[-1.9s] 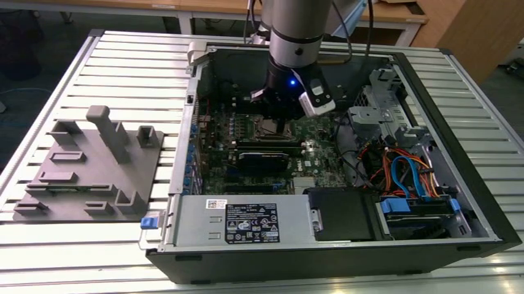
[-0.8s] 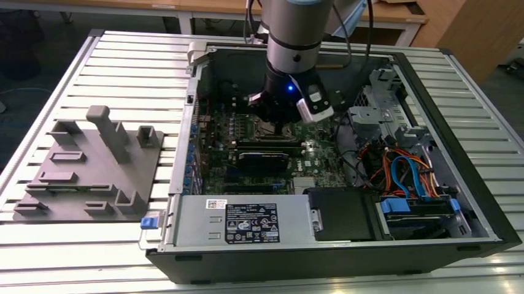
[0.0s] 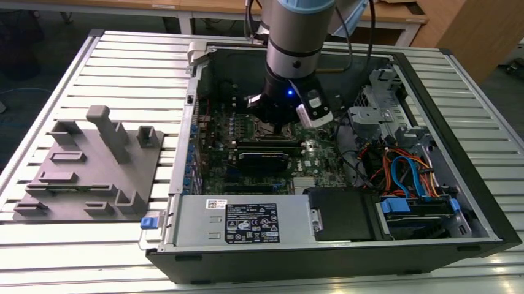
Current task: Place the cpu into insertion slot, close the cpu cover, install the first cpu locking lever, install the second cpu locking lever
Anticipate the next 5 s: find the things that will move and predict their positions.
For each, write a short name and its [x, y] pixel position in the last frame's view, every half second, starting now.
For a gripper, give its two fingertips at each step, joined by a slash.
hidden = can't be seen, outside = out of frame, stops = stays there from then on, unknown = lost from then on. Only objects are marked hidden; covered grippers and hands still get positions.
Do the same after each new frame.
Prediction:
gripper: [276, 135]/[276, 135] [274, 135]/[274, 135] [271, 135]/[271, 135] [268, 136]/[268, 136] [267, 137]/[267, 137] [264, 138]/[264, 138] [260, 139]/[260, 139] stops

